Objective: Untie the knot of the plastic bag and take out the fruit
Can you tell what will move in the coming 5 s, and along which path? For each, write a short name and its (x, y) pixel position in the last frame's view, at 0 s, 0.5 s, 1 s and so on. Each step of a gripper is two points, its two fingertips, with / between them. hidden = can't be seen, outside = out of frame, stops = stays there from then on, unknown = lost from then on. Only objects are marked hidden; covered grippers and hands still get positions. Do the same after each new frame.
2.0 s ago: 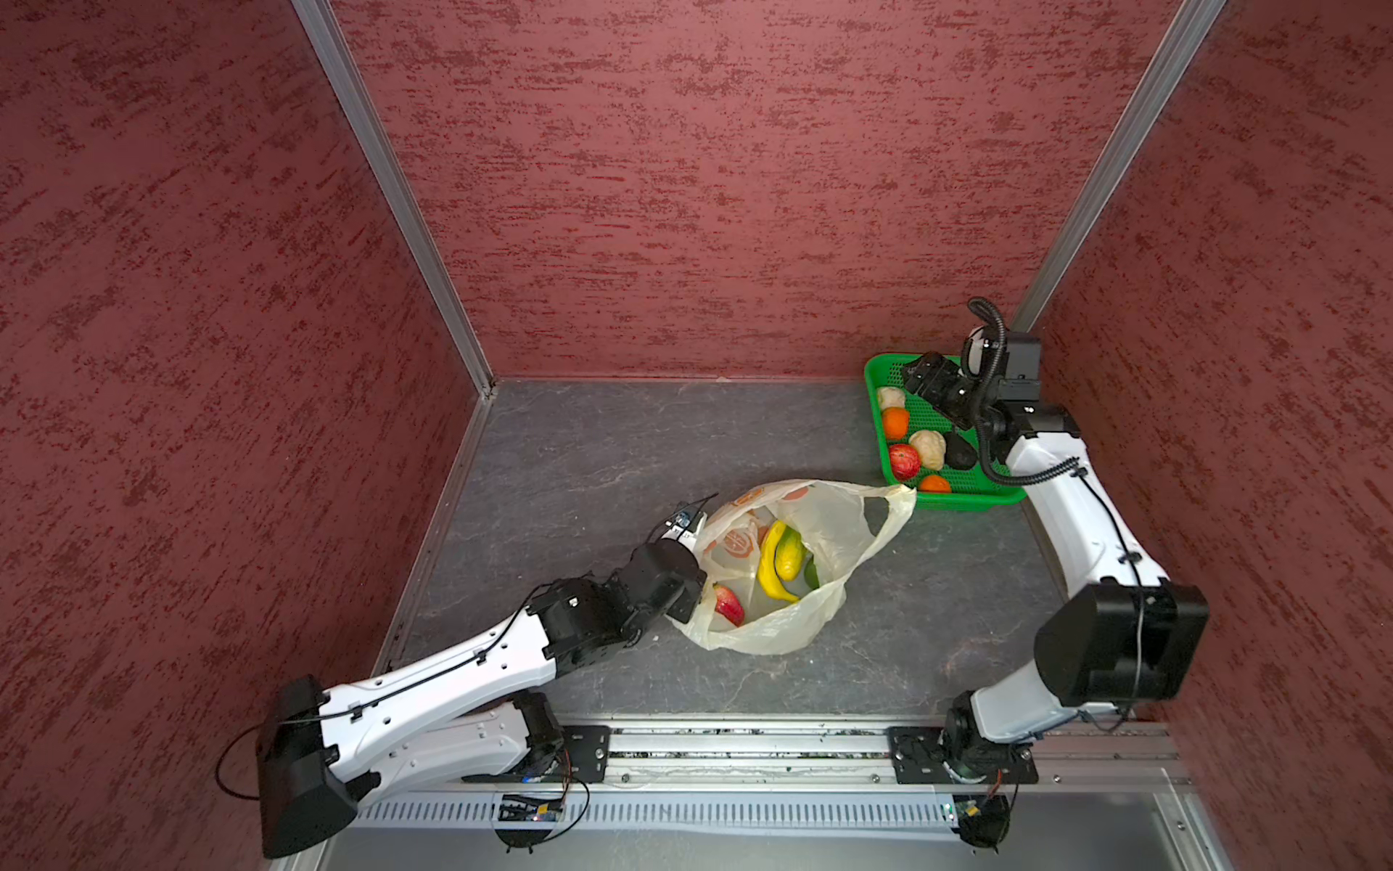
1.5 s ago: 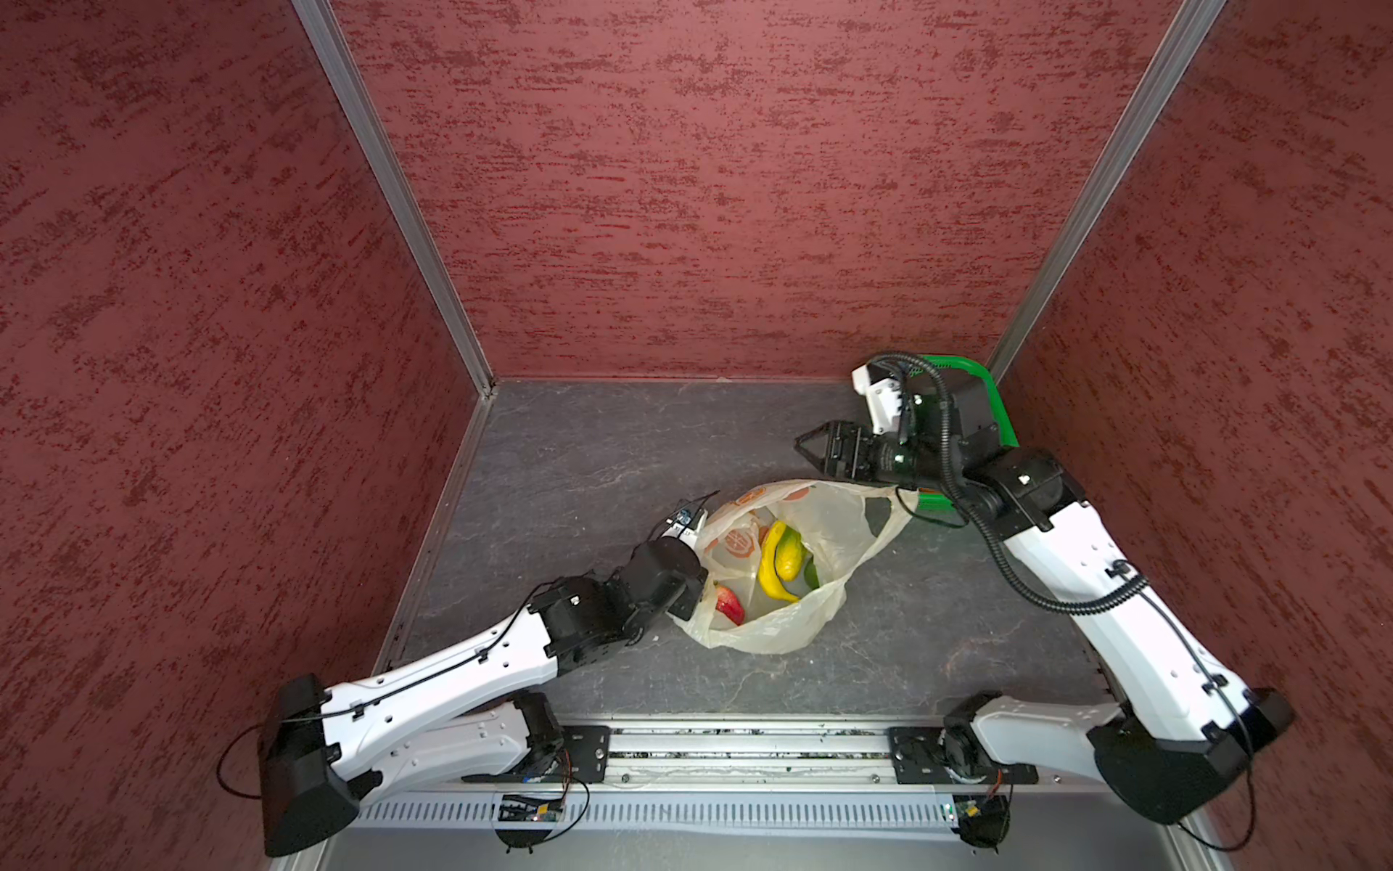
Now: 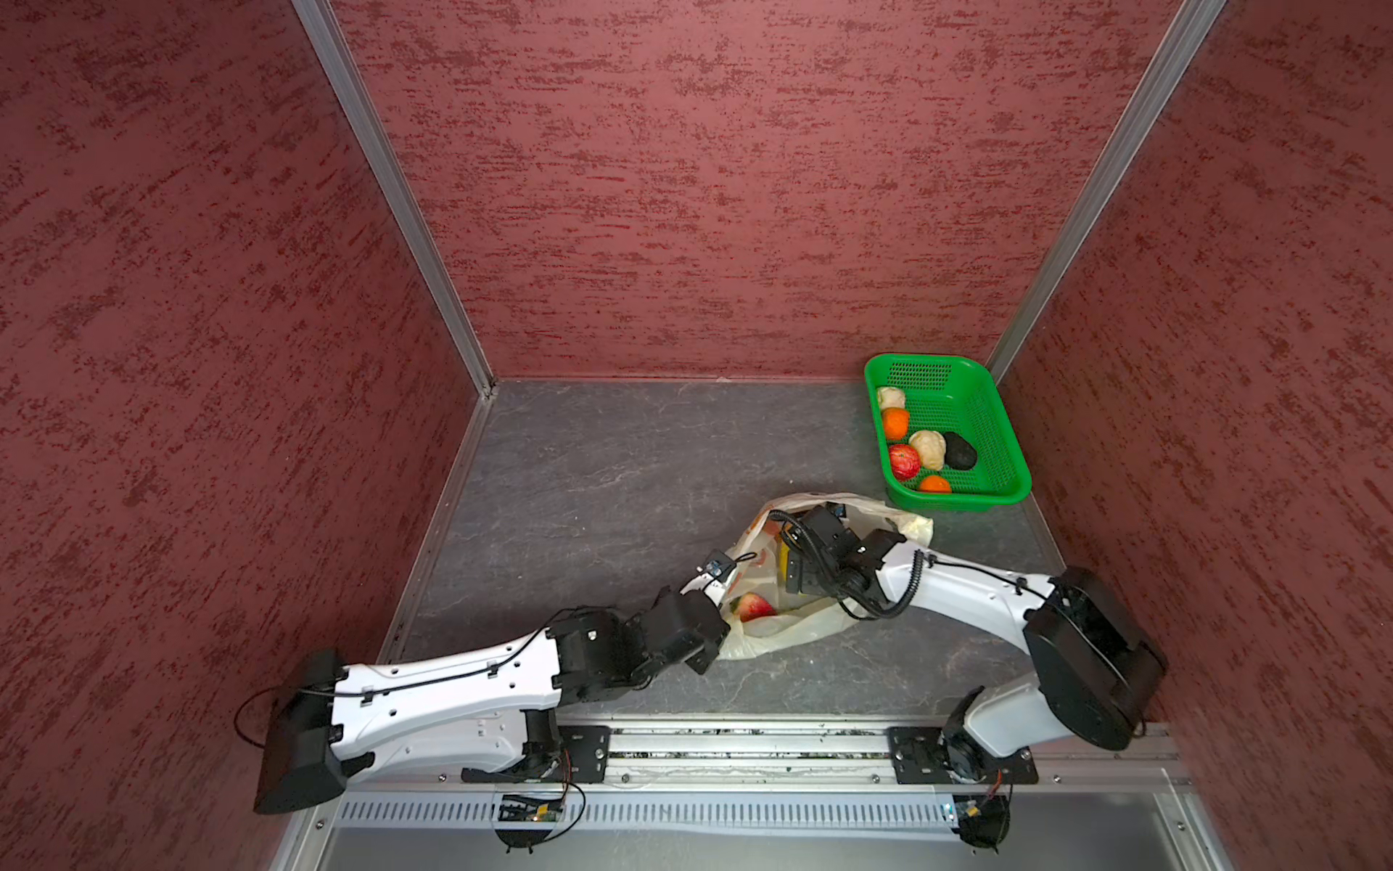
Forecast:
translucent plastic bag: (812, 573) (809, 569) (805, 566) (800, 562) (795, 556) (794, 552) (794, 547) (792, 533) stops
yellow-green mango: hidden hidden hidden hidden hidden hidden hidden (786, 525) (772, 514) (767, 501) (795, 456)
yellow banana: (788, 564) (792, 564) (794, 563) (794, 557) (794, 552) (790, 547) (785, 543) (775, 533) stops
red-yellow apple: (751, 610) (753, 610) (757, 610) (759, 609) (761, 608) (758, 601) (754, 592) (747, 575) stops
robot's left gripper: (718, 607)/(719, 607) (716, 609)/(717, 610) (721, 609)/(722, 610) (723, 611)/(724, 611) (723, 610)/(724, 610) (727, 604)/(728, 605) (722, 588)/(723, 588) (711, 541)/(712, 541) (718, 538)/(719, 539) (705, 533)/(706, 534) (703, 526)/(704, 526)
robot's right gripper: (794, 574)/(847, 579) (784, 557)/(835, 566) (791, 538)/(835, 556) (794, 532)/(832, 549) (788, 530)/(822, 544) (783, 523)/(805, 532) (783, 526)/(804, 533) (773, 533)/(794, 539) (748, 521)/(769, 523) (753, 521)/(774, 522) (768, 494)/(788, 494)

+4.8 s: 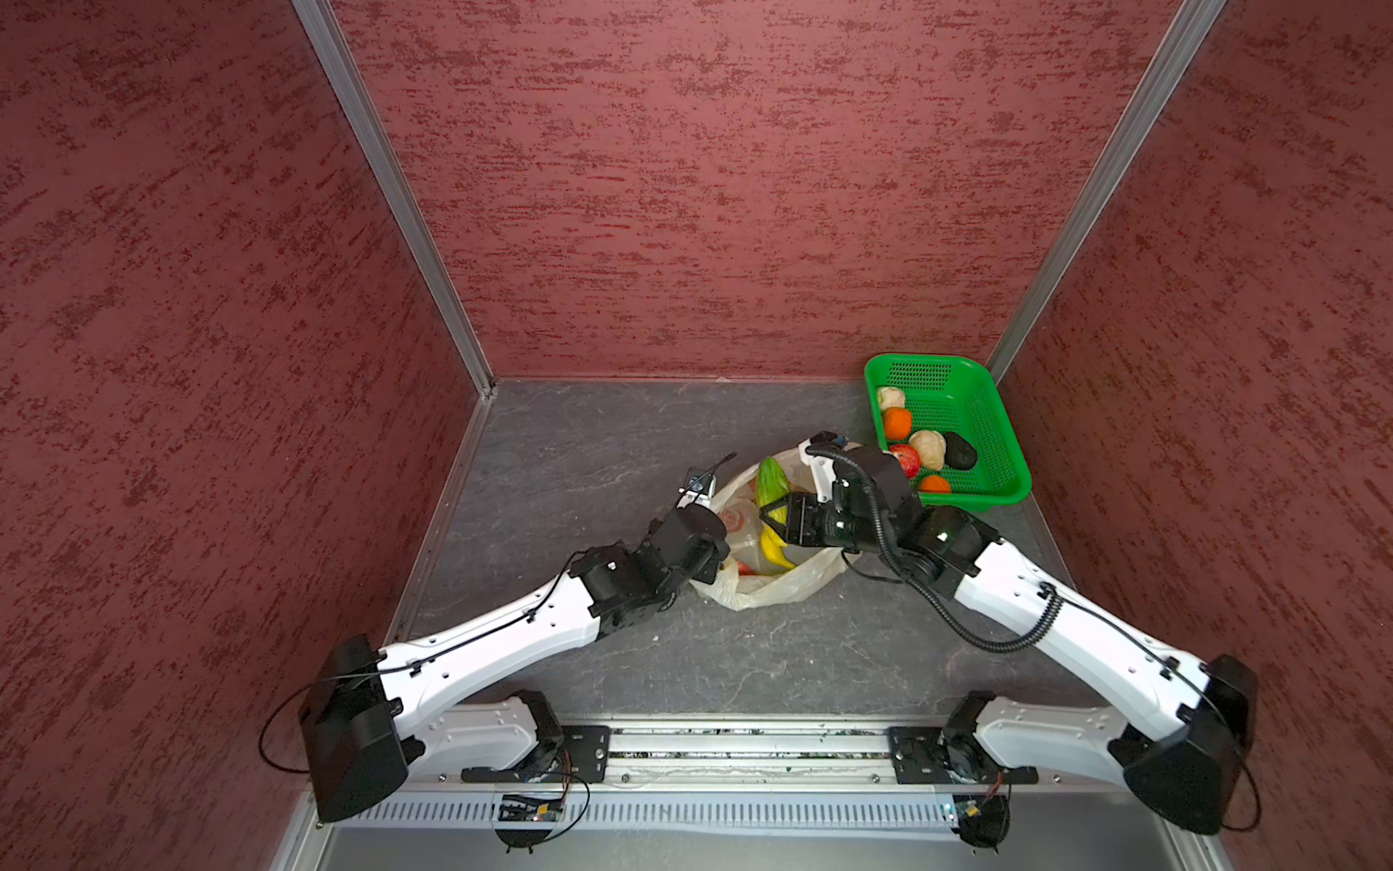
translucent plastic bag: (781, 529) (794, 527) (782, 549) (772, 566) (766, 577) (767, 575) (768, 573) (770, 571) (771, 570) (773, 571) (773, 587)
yellow-green mango: (773, 492) (829, 403) (907, 399) (935, 400) (942, 404) hidden hidden hidden hidden (931, 414) (931, 414)
yellow banana: (773, 536) (773, 531) (756, 553) (750, 568) (747, 577) stops
green avocado: hidden (827, 527) (811, 547) (804, 562) (801, 573) (801, 573) (801, 573) hidden hidden hidden hidden
red-yellow apple: (742, 571) (740, 573) (720, 600) (709, 618) (703, 629) (705, 629) (707, 629) (708, 628) (709, 626) (708, 623) (702, 612)
robot's left gripper: (703, 526)/(704, 527) (701, 530)/(702, 530) (693, 573)/(694, 573) (682, 606)/(683, 606) (676, 607)/(677, 607) (674, 601)/(675, 601) (683, 593)/(684, 594) (693, 584)/(693, 585) (697, 578)/(698, 578) (693, 573)/(694, 573) (691, 564)/(692, 564)
robot's right gripper: (761, 514)/(781, 514) (818, 409)/(838, 416) (899, 388)/(917, 401) (933, 421)/(950, 435) (942, 388)/(959, 400) (932, 398)/(959, 417) (890, 401)/(922, 418) (833, 418)/(871, 431) (748, 487)/(788, 483) (734, 594)/(776, 574) (755, 642)/(796, 620)

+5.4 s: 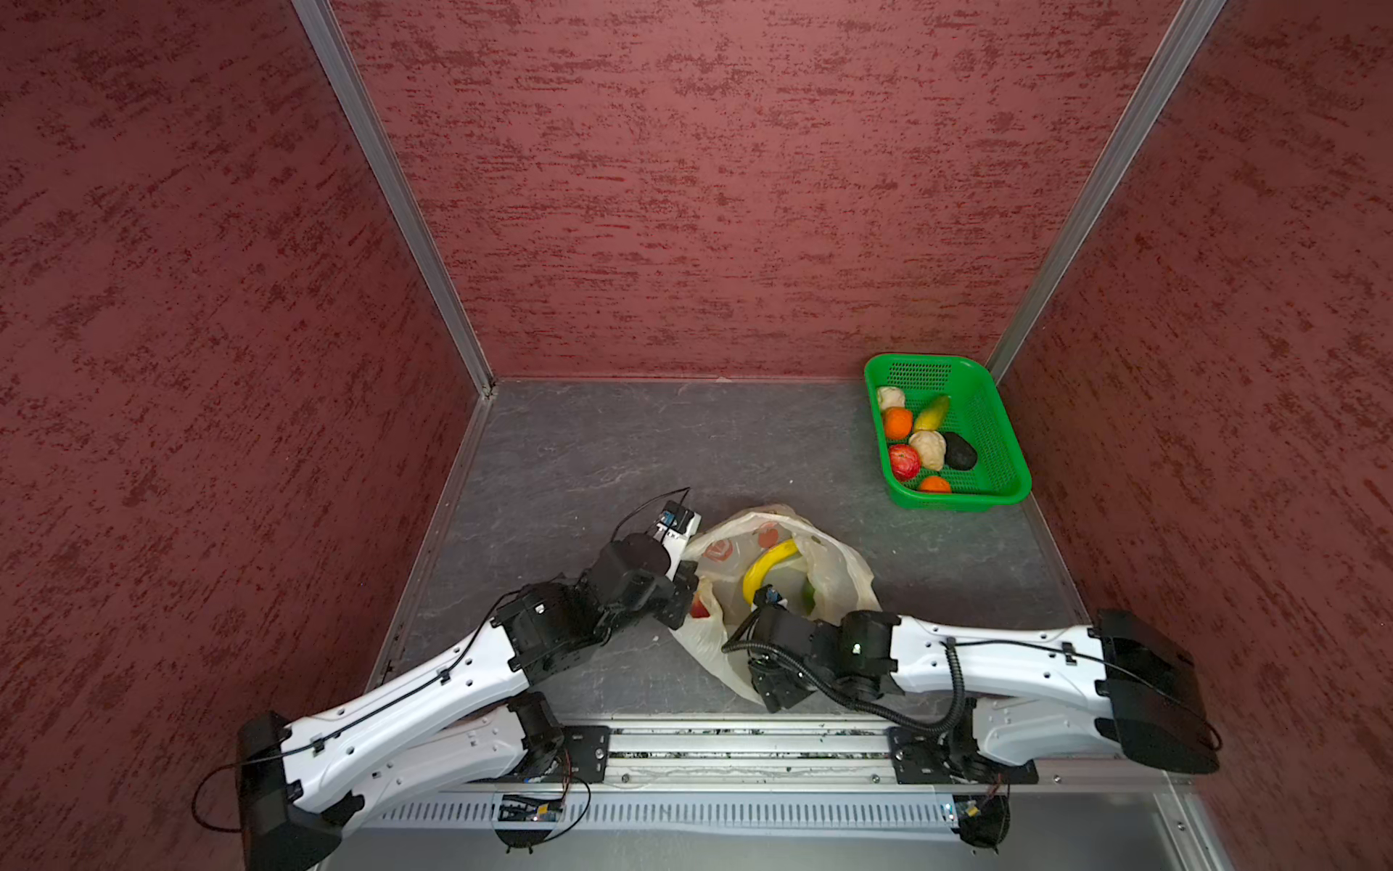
yellow banana: (764, 575) hidden hidden hidden (753, 579) (752, 578) (751, 577) (763, 548) (779, 511) (794, 475) (908, 420)
robot's left gripper: (694, 566)/(695, 567) (692, 593)/(692, 594) (701, 594)/(702, 594) (704, 597)/(705, 598) (707, 600)/(708, 601) (708, 600)/(709, 601) (711, 596)/(712, 597) (706, 588)/(707, 589) (702, 581)/(703, 581) stops
robot's right gripper: (755, 686)/(795, 661) (747, 669)/(798, 648) (743, 605)/(792, 607) (744, 586)/(781, 594) (746, 573)/(778, 581) (748, 577)/(763, 580) (734, 570)/(749, 573) (733, 579)/(747, 580) (736, 561)/(750, 562) (780, 478)/(794, 482) (896, 410)/(908, 419)

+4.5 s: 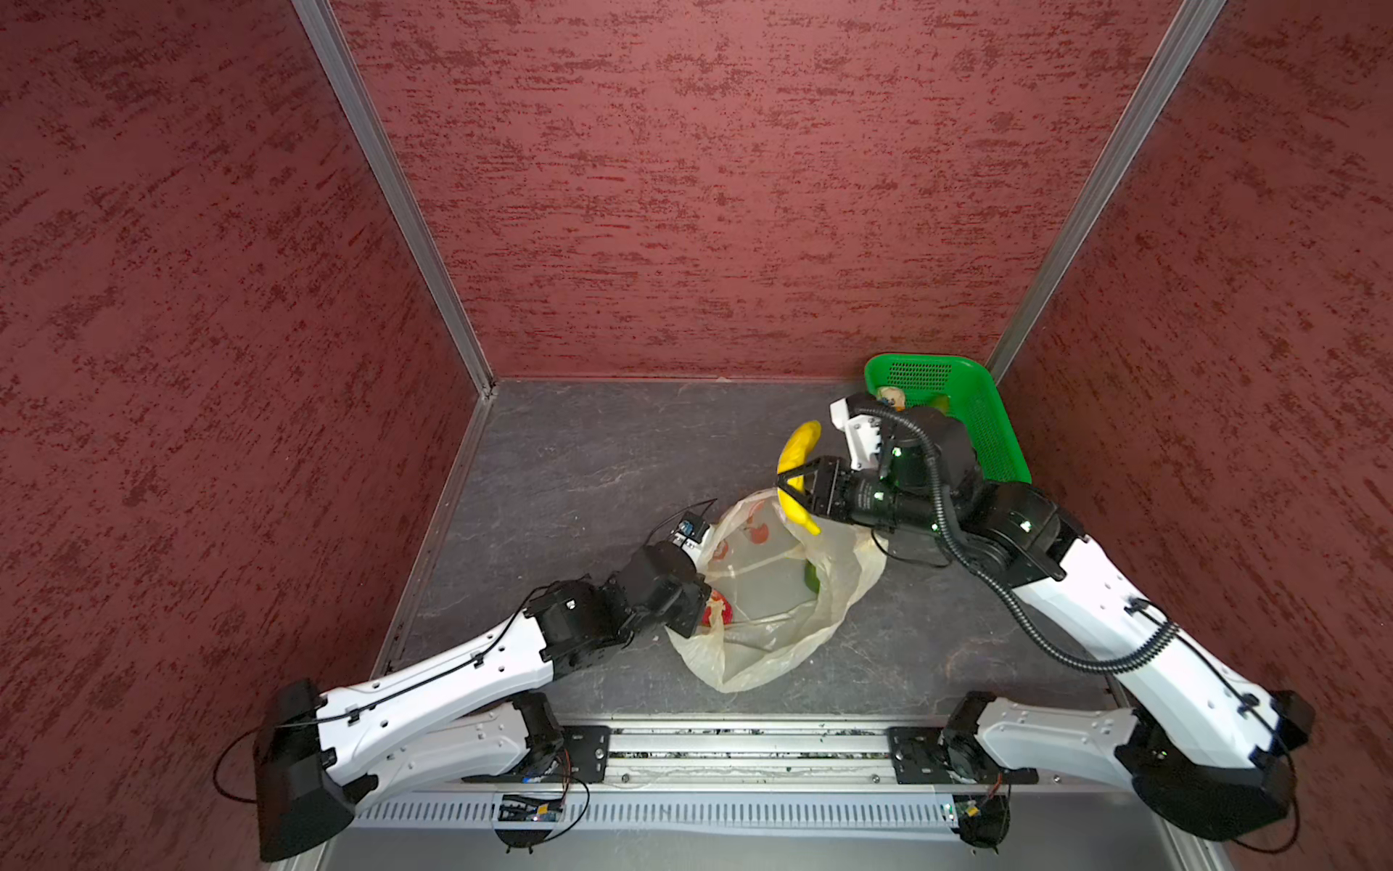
translucent plastic bag: (777, 588) (784, 586) (786, 586) (790, 586) (790, 586) (793, 586) (805, 586) (801, 592) (804, 597) (812, 600) (820, 605)
yellow banana: (794, 475) (908, 420) (940, 455) (955, 462) (964, 462) hidden (964, 462) stops
robot's left gripper: (701, 579)/(702, 580) (701, 577)/(702, 577) (701, 577)/(702, 578) (699, 578)/(700, 579) (699, 578)/(700, 579) (703, 578)/(704, 579) (709, 575)/(710, 575) (715, 568)/(715, 569) (721, 566)/(722, 567) (725, 568)/(726, 569) (737, 581)/(738, 582)
robot's right gripper: (780, 478)/(794, 482) (895, 410)/(908, 419) (931, 440)/(944, 450) (940, 439)/(964, 457) (950, 419)/(983, 443) (887, 412)/(927, 435) (783, 481)/(826, 490) (753, 592)/(800, 588) (766, 625)/(811, 619) (742, 663)/(790, 645) (766, 616)/(813, 615)

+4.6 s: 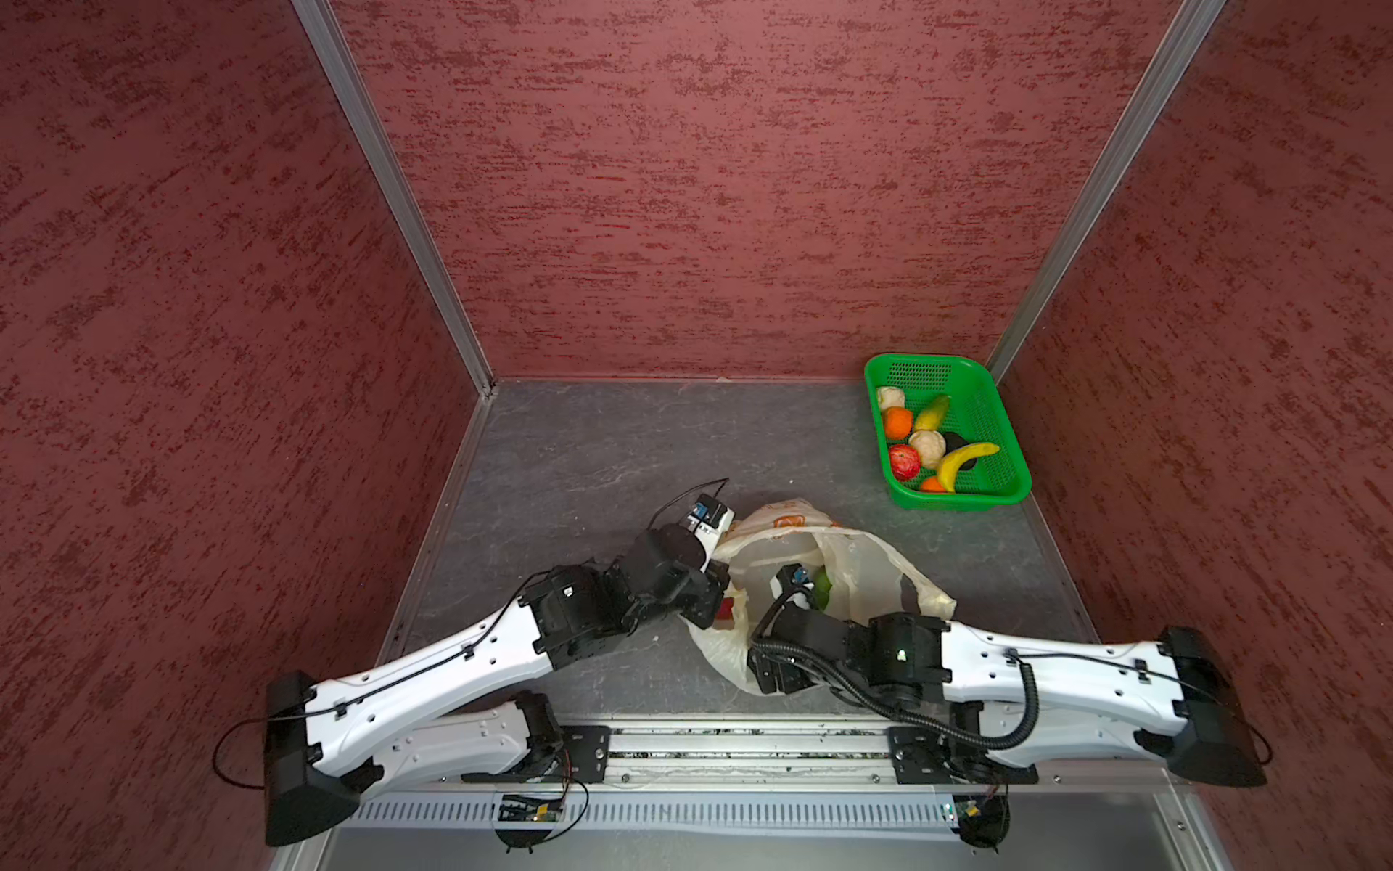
translucent plastic bag: (814, 601) (822, 606) (830, 611) (838, 616) (824, 613) (805, 608) (795, 601) (793, 595) (794, 588) (789, 578) (786, 575)
green avocado: (818, 586) hidden hidden hidden hidden hidden hidden hidden hidden (766, 570) (782, 540)
red-yellow apple: (723, 605) (729, 620) (736, 634) (742, 649) hidden hidden hidden hidden hidden (739, 625) (736, 625)
robot's left gripper: (726, 569)/(727, 569) (742, 587)/(743, 588) (739, 609)/(740, 609) (750, 622)/(751, 623) (751, 642)/(752, 643) (750, 640)/(751, 641) (753, 640)/(753, 640) (753, 639)/(753, 640) (746, 624)/(747, 625) (737, 606)/(738, 607) (732, 601)/(733, 602)
robot's right gripper: (748, 658)/(796, 644) (763, 609)/(811, 610) (792, 578)/(842, 586) (811, 606)/(863, 614) (776, 580)/(824, 591) (771, 568)/(821, 579) (784, 564)/(833, 584) (785, 561)/(819, 575) (761, 561)/(795, 570) (741, 574)/(776, 575) (757, 544)/(792, 547)

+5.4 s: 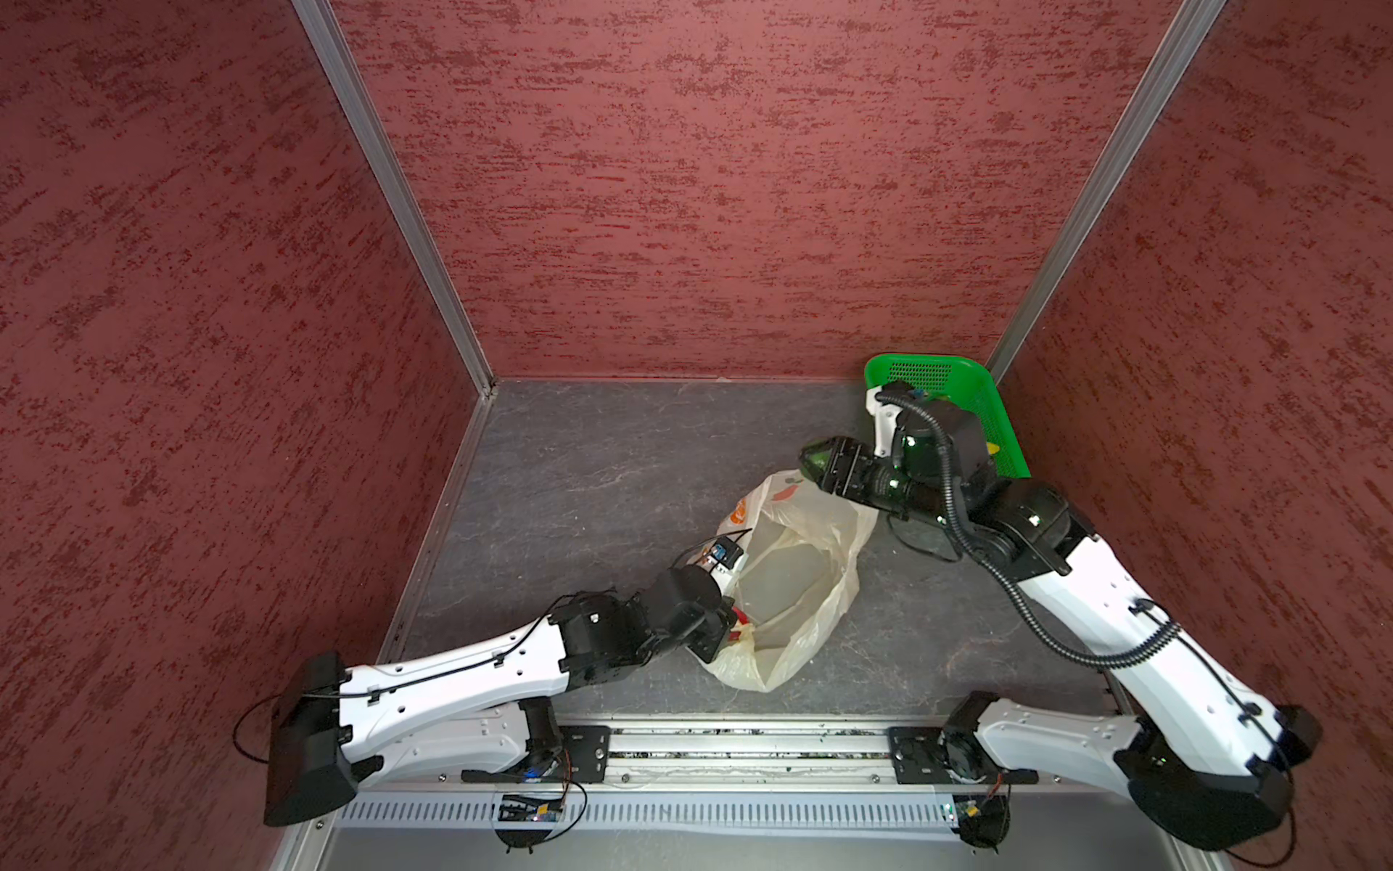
translucent plastic bag: (786, 575) (792, 575) (796, 579) (799, 586) (798, 593) (797, 596) (798, 600) (799, 605) (800, 604) (793, 608) (786, 608)
green avocado: (818, 462) (905, 427) hidden (935, 409) (928, 418) stops
robot's right gripper: (804, 454)/(838, 465) (893, 420)/(924, 441) (922, 418)/(947, 442) (940, 388)/(965, 419) (943, 393)/(973, 428) (917, 400)/(951, 436) (824, 430)/(867, 452) (747, 515)/(797, 517) (738, 613)/(791, 602) (721, 628)/(772, 621) (705, 614)/(757, 610)

